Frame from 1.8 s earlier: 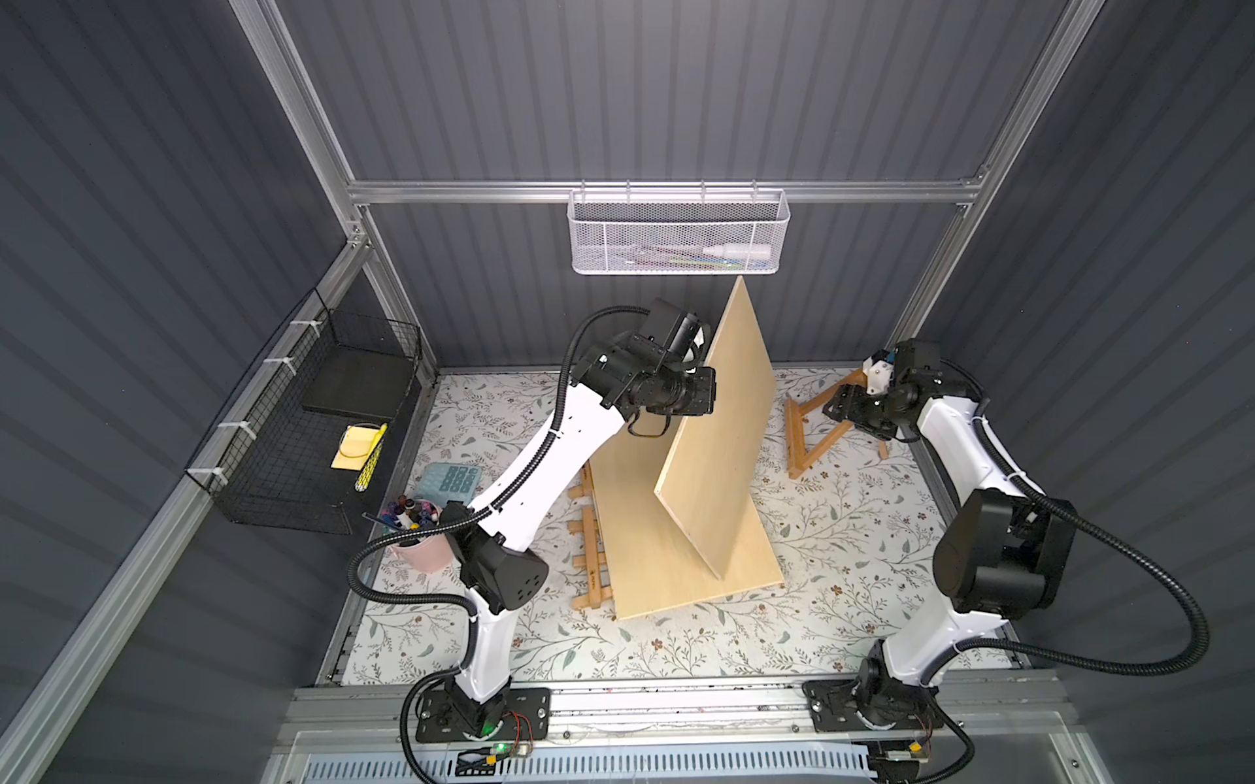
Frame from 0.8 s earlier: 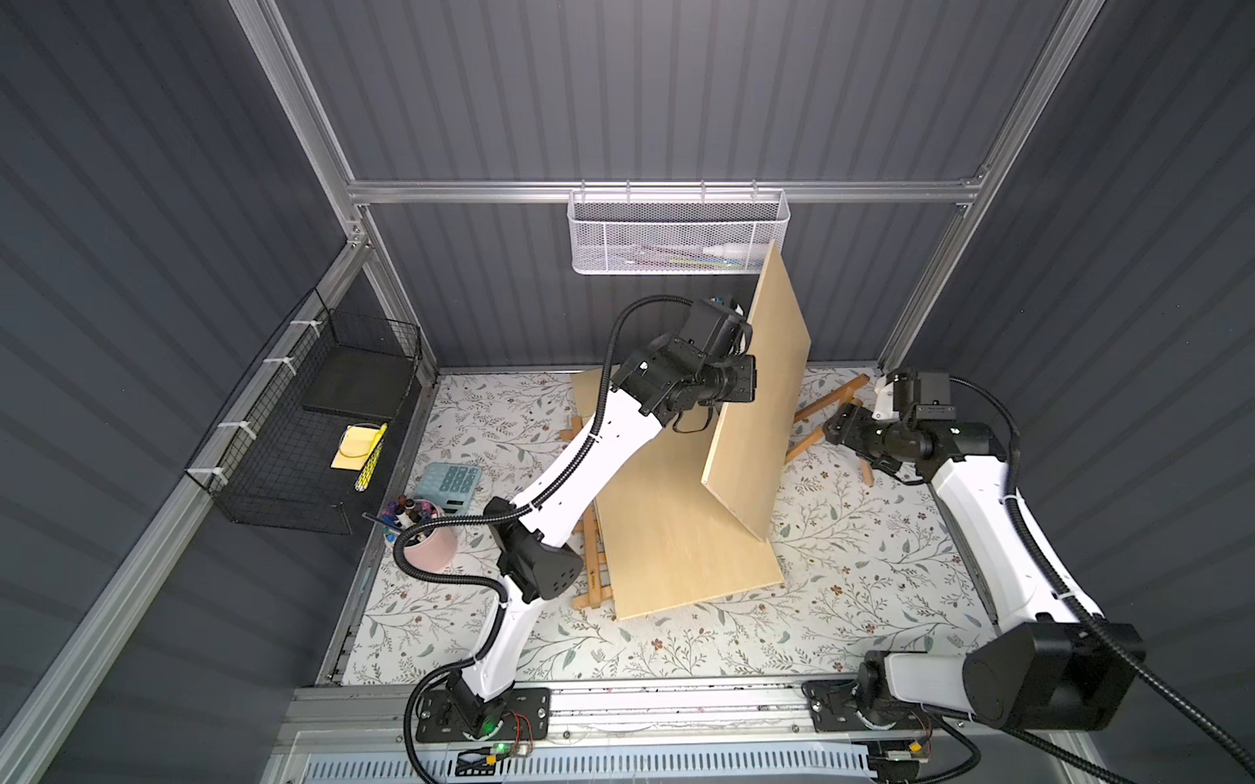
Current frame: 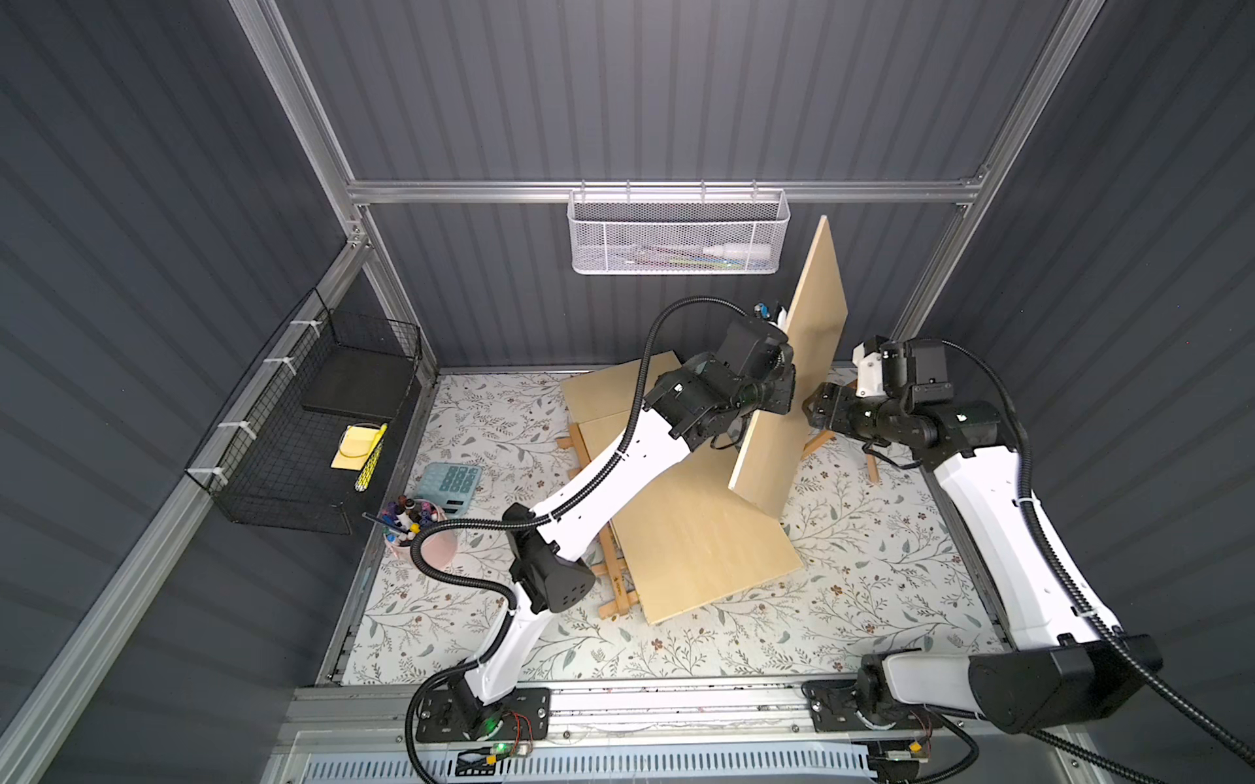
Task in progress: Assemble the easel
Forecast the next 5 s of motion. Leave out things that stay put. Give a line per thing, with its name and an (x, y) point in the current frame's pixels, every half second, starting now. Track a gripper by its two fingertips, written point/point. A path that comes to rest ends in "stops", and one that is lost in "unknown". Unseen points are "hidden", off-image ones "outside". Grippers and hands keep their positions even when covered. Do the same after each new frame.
light plywood board: (796, 382) (764, 378) (732, 373) (700, 368) (704, 378) (728, 398) (741, 425) (741, 425) (743, 425) (751, 417) (755, 397)
small wooden easel: (822, 425) (822, 428) (822, 431) (822, 433) (820, 441) stops
robot's left gripper: (775, 370)/(780, 371) (761, 369)/(766, 370) (704, 356)/(709, 357) (688, 366)/(693, 367) (693, 371)/(698, 372) (715, 380)/(720, 380) (729, 399)/(733, 400) (733, 401)/(737, 402) (735, 406)/(740, 407) (748, 411)/(753, 413) (754, 405)/(760, 407)
robot's right gripper: (804, 406)/(845, 418) (848, 357)/(896, 372) (836, 382)/(876, 396) (837, 391)/(869, 401) (832, 429)/(859, 436) (828, 441)/(860, 450) (847, 405)/(894, 416) (772, 337)/(817, 343) (735, 364)/(774, 376) (748, 371)/(779, 384) (758, 369)/(785, 379)

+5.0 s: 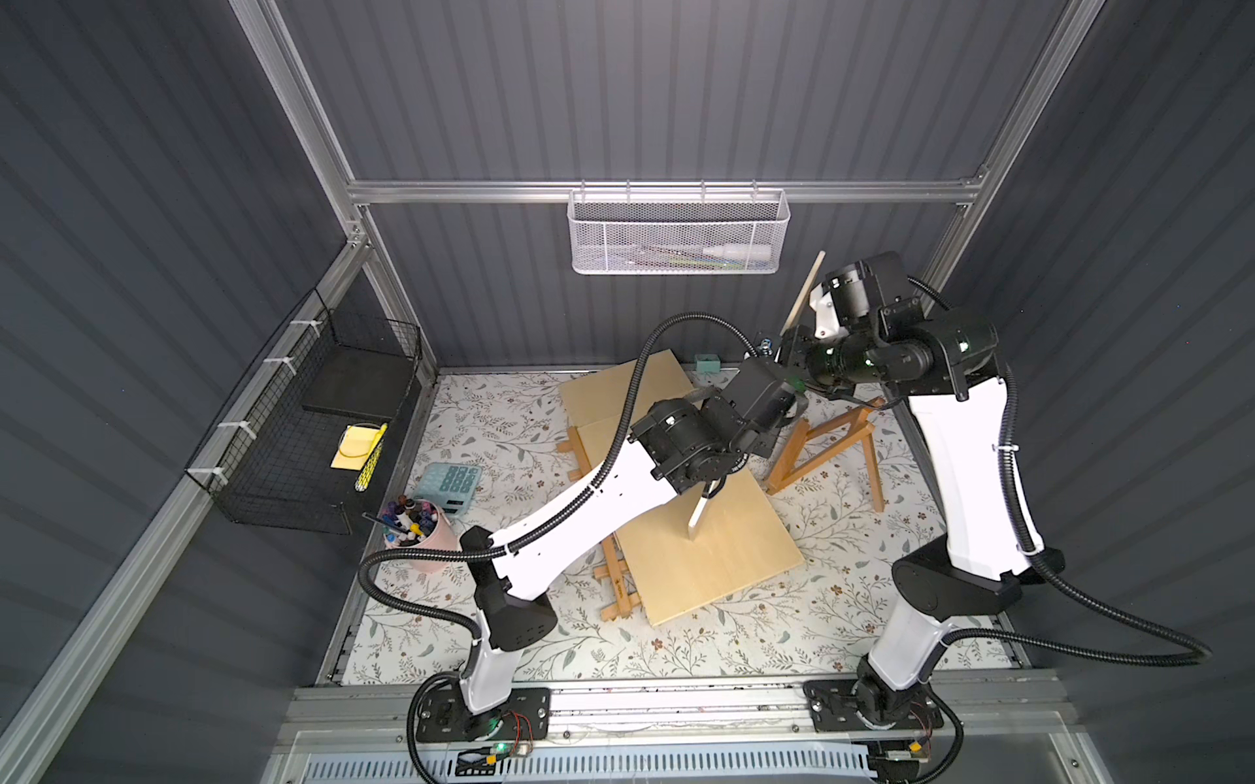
light plywood board: (755, 396) (746, 386) (745, 381) (752, 382) (765, 384) (775, 387) (791, 393) (790, 409) (797, 417) (826, 416) (854, 416)
robot's left gripper: (754, 405)/(759, 407) (742, 395)/(747, 398) (739, 395)/(744, 398) (751, 392)/(756, 395) (768, 393)/(773, 396) (774, 397)/(779, 400) (791, 403)/(796, 406) (796, 425)/(807, 433) (763, 364)/(820, 388) (694, 343)/(753, 356) (693, 372)/(747, 388)
robot's right gripper: (758, 368)/(784, 378) (743, 388)/(770, 400) (753, 397)/(754, 398) (754, 377)/(773, 387) (786, 342)/(805, 352) (781, 340)/(798, 354) (785, 365)/(800, 376) (798, 399)/(802, 402) (785, 392)/(789, 394) (839, 376)/(843, 379) (895, 376)/(899, 379)

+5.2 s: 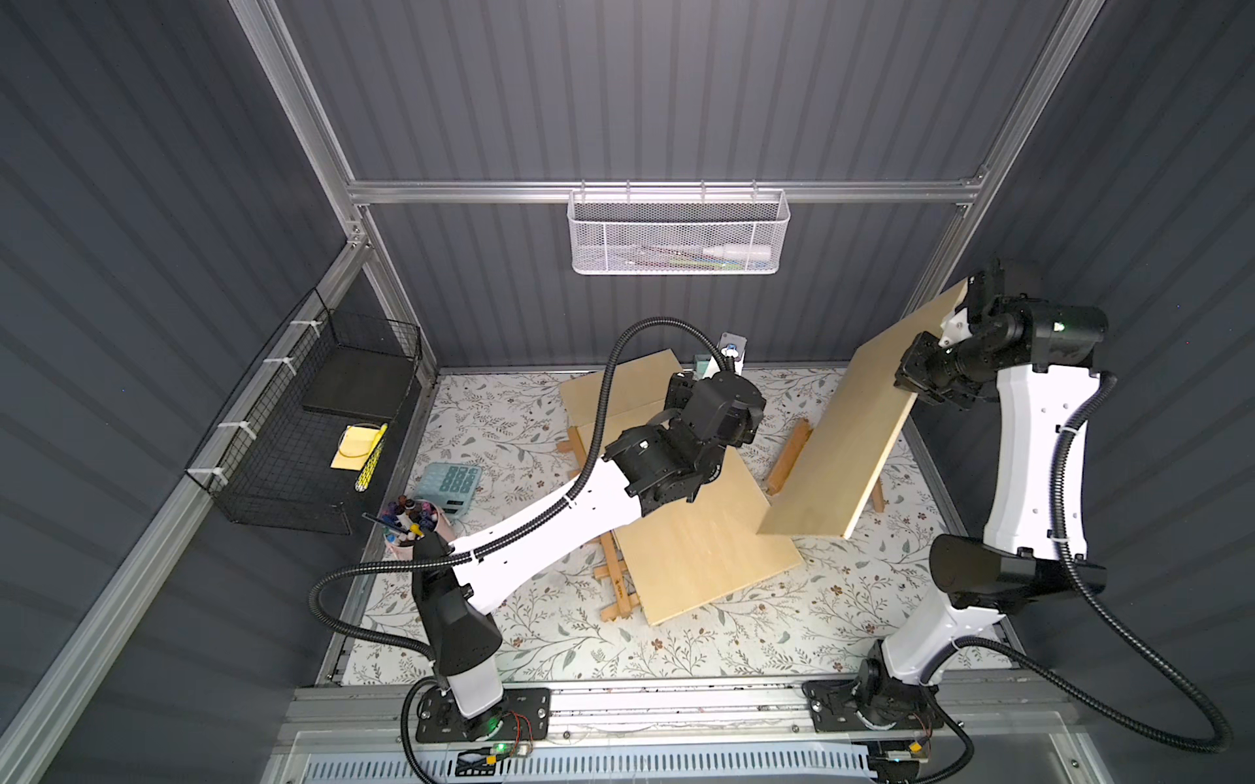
light plywood board: (863, 416) (851, 427) (842, 434) (841, 435) (841, 435) (849, 439) (866, 444) (880, 443) stops
small wooden easel: (824, 447) (824, 447) (824, 447) (824, 447) (824, 447) (830, 452) (843, 460) (851, 464) stops
robot's left gripper: (695, 377)/(748, 393) (697, 372)/(752, 386) (700, 371)/(758, 386) (694, 367)/(754, 376) (667, 376)/(725, 376) (673, 377)/(728, 377) (681, 374)/(737, 375) (683, 374)/(739, 375) (682, 376)/(739, 377) (598, 447)/(645, 434) (604, 476)/(649, 463)
robot's right gripper: (896, 383)/(900, 386) (892, 384)/(896, 387) (889, 355)/(922, 376) (860, 333)/(899, 349) (738, 445)/(777, 449) (780, 465)/(822, 474) (826, 464)/(870, 481) (853, 461)/(902, 477) (872, 457)/(922, 474) (749, 434)/(795, 444) (728, 478)/(770, 487)

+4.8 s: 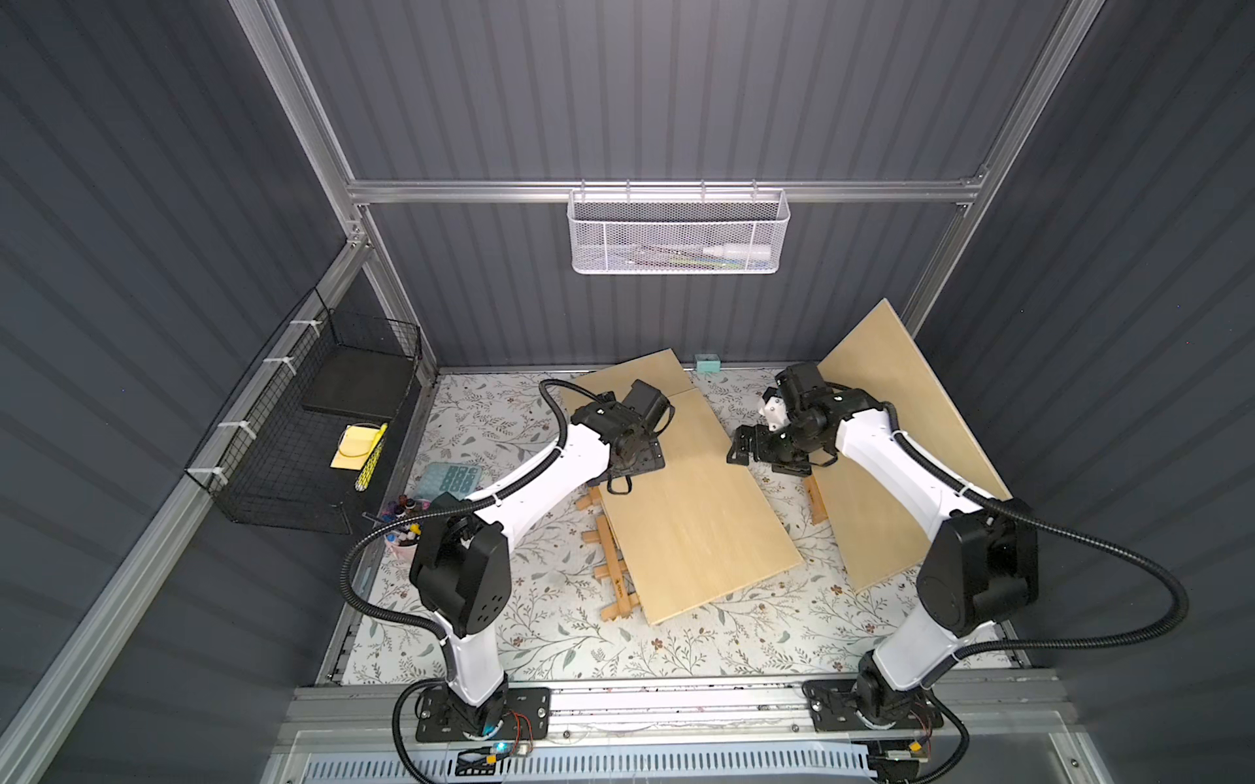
light plywood board: (680, 498) (680, 498) (667, 498) (654, 498) (651, 498) (651, 498) (651, 495) (648, 481) (641, 466) (639, 449) (646, 432)
small wooden easel: (653, 551) (653, 551) (640, 554) (626, 555) (624, 555) (624, 555) (623, 554) (620, 551) (620, 551) (622, 552) (646, 564)
robot's left gripper: (600, 471)/(646, 459) (605, 490)/(649, 479) (595, 510)/(636, 500) (604, 509)/(633, 500) (588, 499)/(622, 489) (551, 496)/(589, 479) (567, 510)/(600, 496) (578, 493)/(608, 479) (584, 477)/(613, 462) (612, 434)/(653, 413) (635, 384)/(678, 359)
robot's right gripper: (728, 460)/(771, 469) (724, 495)/(765, 506) (709, 493)/(744, 507) (695, 470)/(719, 485) (712, 490)/(743, 505) (714, 533)/(746, 553) (704, 526)/(732, 548) (704, 492)/(726, 511) (697, 478)/(703, 482) (692, 466)/(695, 467) (690, 440)/(693, 439)

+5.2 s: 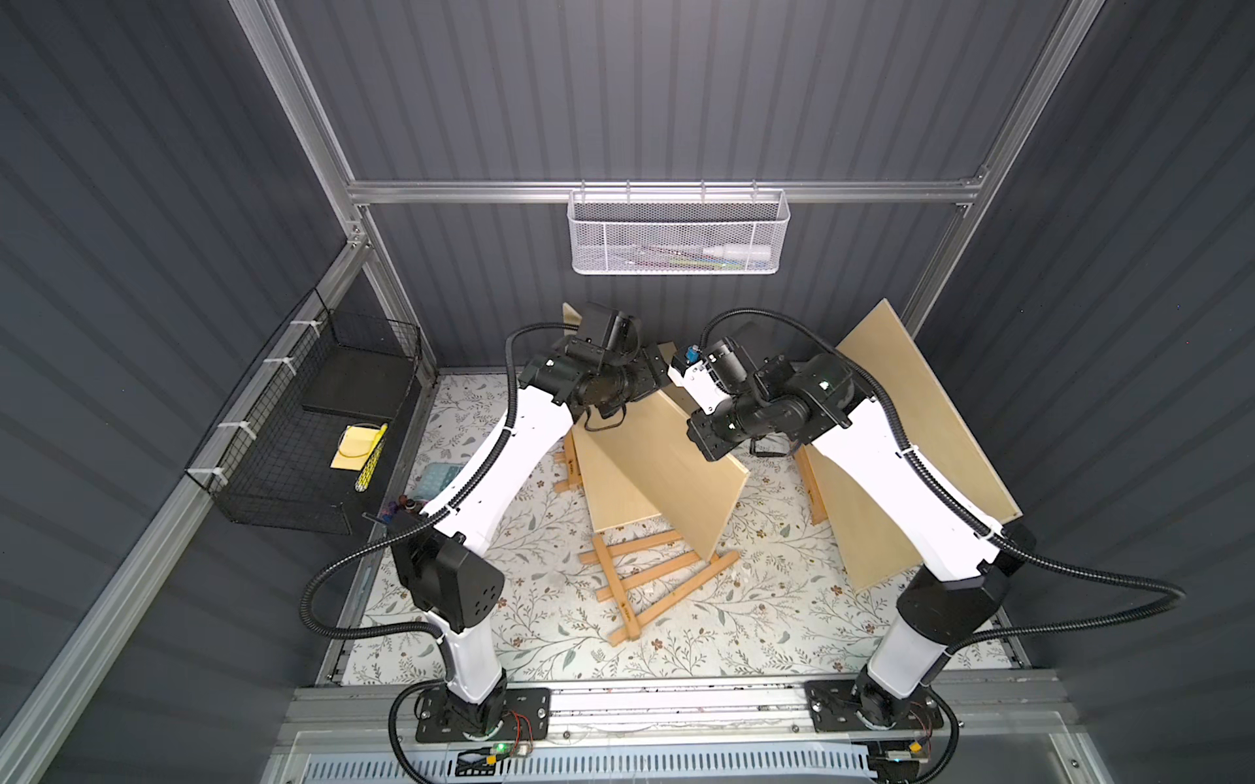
light plywood board: (649, 427) (638, 421) (650, 418) (651, 410) (612, 400) (594, 405) (594, 408) stops
small wooden easel: (657, 570) (665, 572) (664, 574) (663, 574) (663, 573) (665, 569) (657, 565) (661, 563) (687, 550) stops
robot's left gripper: (630, 396)/(671, 373) (624, 416)/(636, 405) (629, 399)/(631, 397) (626, 385)/(630, 383) (563, 362)/(568, 360) (565, 375)/(569, 373) (568, 379)/(572, 377) stops
robot's right gripper: (690, 436)/(693, 434) (673, 448)/(677, 443) (663, 466)/(688, 437) (738, 496)/(780, 493) (712, 571)/(756, 561) (722, 564)/(766, 552) (701, 534)/(743, 523) (714, 543)/(756, 521) (728, 507)/(774, 493) (717, 563)/(758, 560) (730, 537)/(763, 534)

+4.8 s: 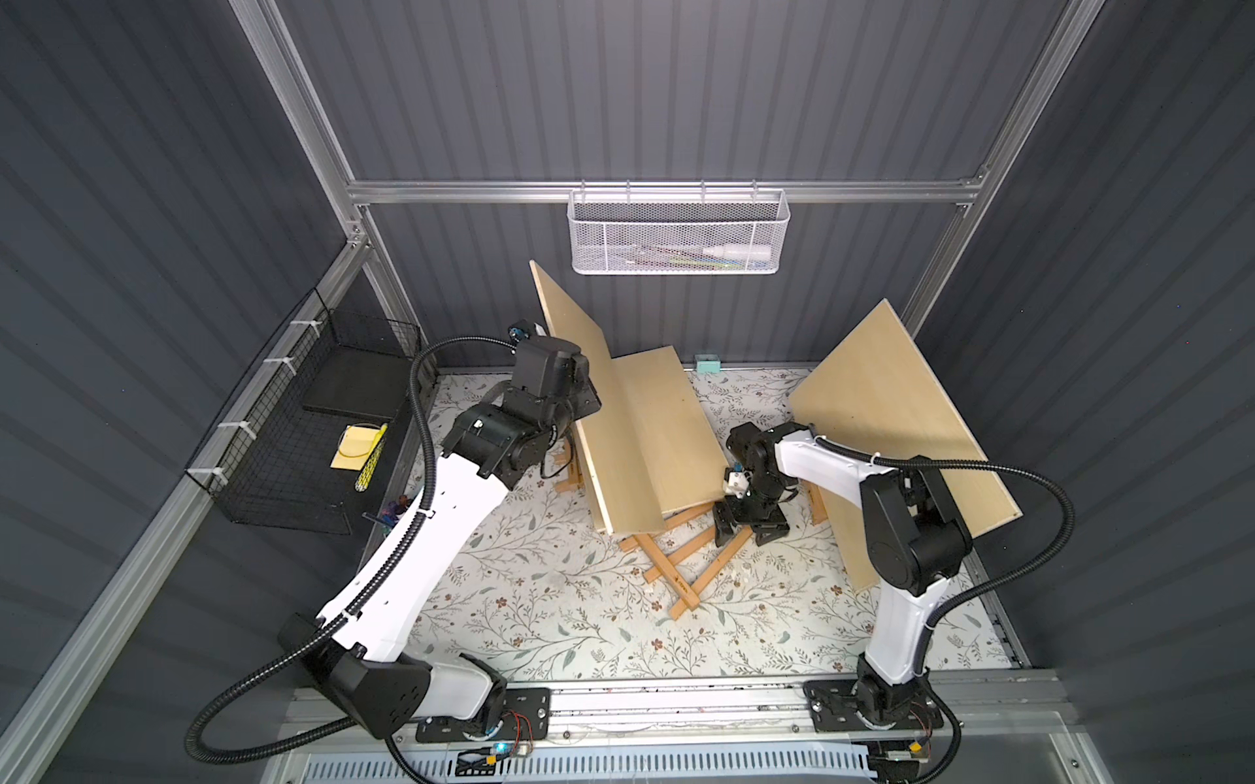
small wooden easel: (692, 547) (700, 546) (704, 547) (715, 554) (727, 561) (754, 569) (772, 558) (772, 532) (771, 506) (769, 504) (761, 506)
robot's right gripper: (718, 545)/(757, 545) (749, 528)/(781, 521) (749, 537)/(782, 533) (749, 541)/(776, 539) (749, 531)/(761, 531) (772, 538)/(782, 539) (804, 458)/(814, 460) (835, 399)/(847, 400) (796, 432)/(807, 431) (799, 473)/(810, 474) (782, 505)/(822, 504)

